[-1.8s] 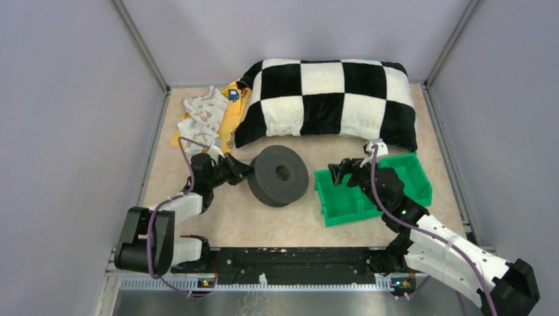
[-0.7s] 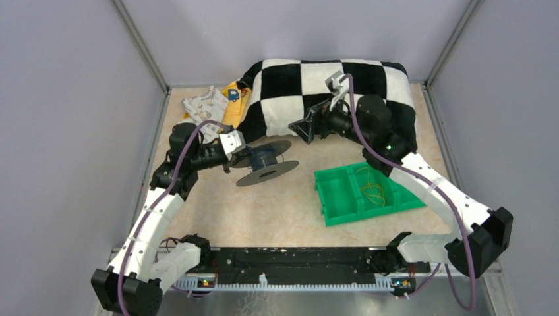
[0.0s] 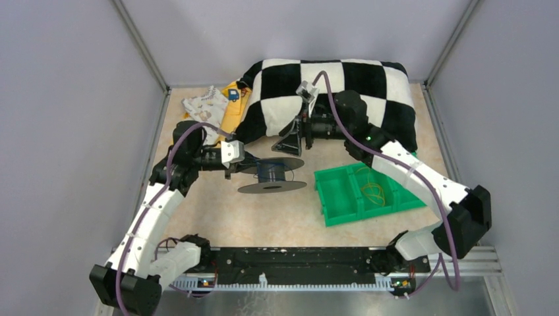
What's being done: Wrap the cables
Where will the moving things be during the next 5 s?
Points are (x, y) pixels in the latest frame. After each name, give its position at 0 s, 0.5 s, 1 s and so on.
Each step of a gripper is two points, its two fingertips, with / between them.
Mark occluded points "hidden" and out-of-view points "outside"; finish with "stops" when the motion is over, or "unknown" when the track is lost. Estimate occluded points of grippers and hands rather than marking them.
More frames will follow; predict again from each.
dark grey cable spool: (272, 175) (272, 175) (272, 175) (272, 175) (272, 175) (272, 174) (273, 172) (273, 171) (272, 175) (271, 180) (264, 185)
robot's left gripper: (262, 162)/(262, 162) (263, 162)/(263, 162) (263, 162)/(263, 162) (263, 162)/(263, 162) (263, 163)/(263, 163) (262, 162)/(262, 162) (263, 159)/(263, 159) (263, 152)/(263, 152) (272, 153)/(272, 153) (270, 152)/(270, 152) (266, 155)/(266, 155)
robot's right gripper: (271, 147)/(278, 135) (262, 158)/(265, 147) (255, 159)/(256, 151) (251, 158)/(252, 154) (251, 154)/(251, 154) (271, 148)/(271, 148) (296, 145)/(296, 145) (301, 148)/(302, 148) (302, 159)/(302, 158) (296, 181)/(296, 181) (284, 186)/(284, 185)

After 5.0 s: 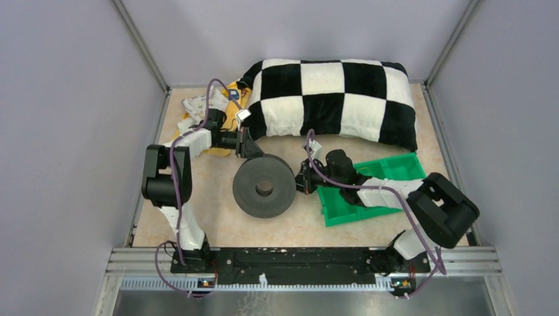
dark grey cable spool: (264, 185) (252, 174) (246, 172) (241, 181) (237, 185) (237, 185) (237, 184) (238, 179) (240, 174) (239, 166) (236, 159)
robot's left gripper: (267, 156)/(267, 156) (254, 149)/(254, 149) (251, 151)/(252, 150) (245, 150)/(252, 148) (234, 140)/(246, 138) (206, 147)/(225, 139) (208, 178)/(225, 165) (216, 181)/(230, 167) (212, 180)/(226, 165) (217, 175)/(229, 160) (220, 181)/(231, 165)
robot's right gripper: (286, 185)/(286, 185) (275, 190)/(275, 190) (269, 184)/(269, 184) (268, 181)/(268, 181) (267, 181)/(267, 181) (265, 184)/(265, 184) (264, 189)/(264, 189) (265, 194)/(265, 194) (260, 187)/(260, 187) (254, 175)/(254, 175) (256, 182)/(258, 181)

